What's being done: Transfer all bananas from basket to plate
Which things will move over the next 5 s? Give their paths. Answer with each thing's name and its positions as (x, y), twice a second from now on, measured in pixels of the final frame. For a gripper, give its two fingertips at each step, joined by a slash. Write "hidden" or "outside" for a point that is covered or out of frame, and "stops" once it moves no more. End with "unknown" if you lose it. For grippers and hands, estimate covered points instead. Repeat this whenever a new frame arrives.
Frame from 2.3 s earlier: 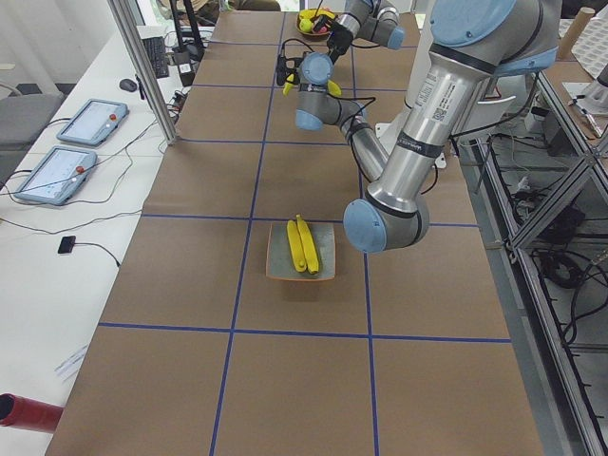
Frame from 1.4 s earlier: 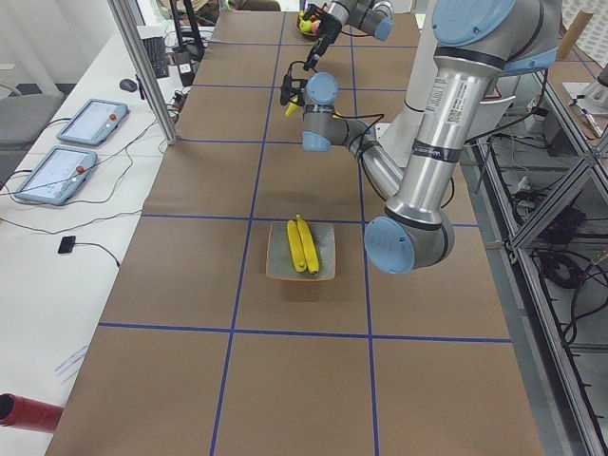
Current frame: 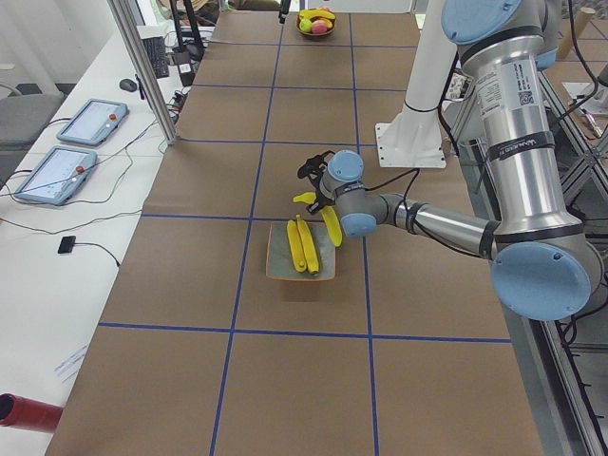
yellow banana: (325, 215) (321, 234) (319, 239) stops
robot's left gripper: (315, 210)/(323, 204) (310, 229)/(318, 223) (307, 232)/(316, 226) (299, 229)/(320, 215) (293, 215)/(314, 201) (292, 211)/(311, 194) stops
robot's right gripper: (282, 25)/(281, 21) (282, 18)/(281, 13) (284, 16)/(283, 10) (284, 13)/(284, 8) (287, 9)/(286, 2) (288, 7)/outside (292, 7)/outside (301, 2)/outside outside (310, 9)/(309, 2) (315, 14)/(315, 9)

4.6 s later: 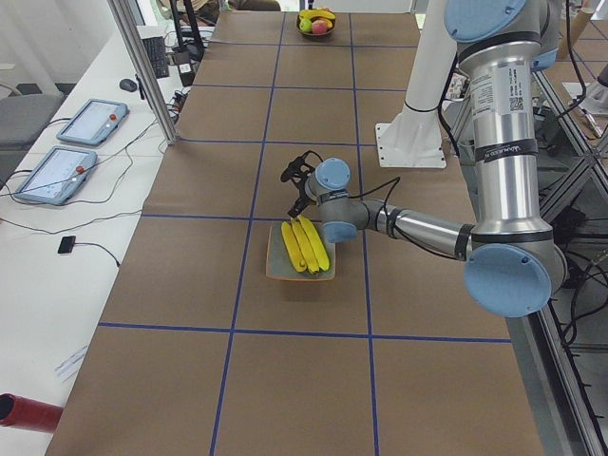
yellow banana: (317, 14) (317, 14) (317, 14) (316, 14) (315, 13) (301, 13) (284, 12) (267, 12) (262, 24) (264, 42) (272, 55)
robot's left gripper: (293, 211)/(310, 193) (292, 209)/(309, 190) (292, 209)/(309, 190) (293, 208)/(310, 190) (293, 208)/(310, 189) (293, 207)/(310, 188) (291, 191)/(305, 170) (285, 163)/(296, 140) (283, 122)/(290, 97) (292, 98)/(297, 72) (307, 90)/(313, 64)
robot's right gripper: (311, 11)/(311, 5) (316, 15)/(316, 10) (317, 17)/(317, 12) (318, 19)/(318, 14) (315, 18)/(315, 15) (305, 11)/(304, 8) outside (263, 6)/(265, 4) (257, 21)/(260, 21) (260, 42)/(263, 44) (274, 52)/(275, 56)

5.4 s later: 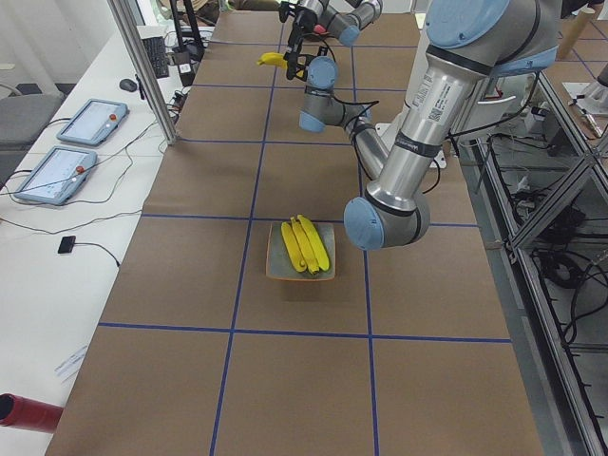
yellow banana: (280, 62) (288, 61) (291, 65) (293, 72) (290, 118) (287, 168) (289, 212) (297, 239) (301, 243) stops
robot's left gripper: (314, 84)/(320, 58) (315, 83)/(321, 57) (316, 75)/(319, 64) (316, 82)/(318, 71) (312, 125)/(315, 114) (308, 177)/(310, 166) (313, 222)/(314, 211) (323, 245)/(323, 234) (326, 250)/(327, 239) (325, 253)/(326, 238) (321, 254)/(324, 233)
robot's right gripper: (285, 60)/(285, 66) (293, 59)/(294, 66) (296, 59)/(296, 68) (289, 49)/(289, 63) (273, 44)/(276, 52) (273, 36)/(276, 40) (285, 20)/(286, 21) (295, 12)/(294, 11) stops

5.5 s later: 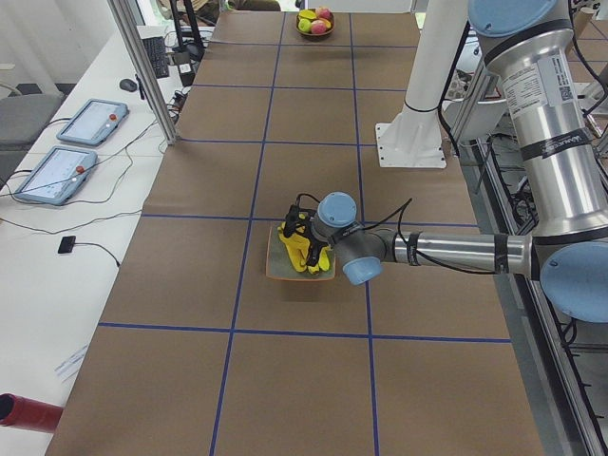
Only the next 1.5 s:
robot's left gripper: (308, 260)/(315, 233) (285, 303)/(299, 275) (294, 319)/(308, 288) (306, 323)/(316, 290)
robot's right gripper: (298, 9)/(298, 8) (307, 13)/(305, 8) (317, 10)/(315, 3) (322, 4)/outside

